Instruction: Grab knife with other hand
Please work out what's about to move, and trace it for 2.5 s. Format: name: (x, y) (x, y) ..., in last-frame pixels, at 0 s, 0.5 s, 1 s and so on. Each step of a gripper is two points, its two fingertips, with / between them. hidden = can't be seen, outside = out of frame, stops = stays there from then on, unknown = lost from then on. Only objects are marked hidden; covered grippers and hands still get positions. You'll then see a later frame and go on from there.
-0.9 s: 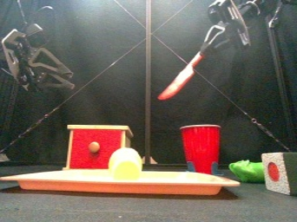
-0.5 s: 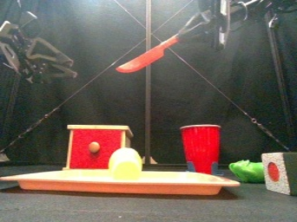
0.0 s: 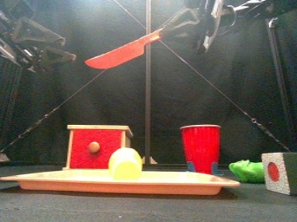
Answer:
red plastic knife: (123, 52) (118, 46) (116, 43) (116, 43) (117, 42) (117, 39)
left gripper: (65, 42)/(75, 57) (79, 43)/(82, 60) (89, 47)/(88, 58) (92, 49)/(91, 55) (92, 48)/(91, 53) (93, 47)/(91, 52)
right gripper: (160, 32)/(161, 37) (155, 26)/(156, 32) (152, 24)/(154, 29) (153, 23)/(154, 29) (154, 24)/(155, 32) (155, 24)/(153, 37)

